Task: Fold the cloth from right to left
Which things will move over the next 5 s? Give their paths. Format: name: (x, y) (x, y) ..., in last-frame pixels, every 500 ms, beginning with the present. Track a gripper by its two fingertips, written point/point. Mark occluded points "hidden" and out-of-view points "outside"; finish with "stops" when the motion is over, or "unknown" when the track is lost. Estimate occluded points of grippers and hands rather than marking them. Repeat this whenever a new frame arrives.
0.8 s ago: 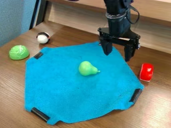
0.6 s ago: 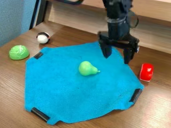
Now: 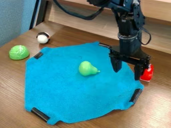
blue cloth: (79, 81) (79, 82) (79, 82) (79, 82) (79, 82) (72, 81) (66, 79) (63, 78) (60, 76) (57, 75) (55, 74)
black robot gripper: (116, 72)/(137, 80) (120, 84)/(140, 93) (123, 86)/(138, 93) (126, 89)/(136, 93) (129, 91)/(134, 94) (117, 80)/(121, 82) (105, 69)/(109, 70) (88, 61)/(92, 62) (70, 54)/(74, 56) (60, 54)/(64, 55) (57, 57)/(60, 59)

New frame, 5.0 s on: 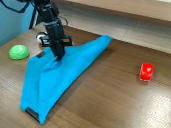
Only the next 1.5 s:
blue cloth: (55, 74) (54, 73) (56, 74) (62, 76)
black robot gripper: (57, 57)/(60, 59) (54, 58)/(59, 60) (56, 56)/(64, 58) (54, 46)/(72, 48)

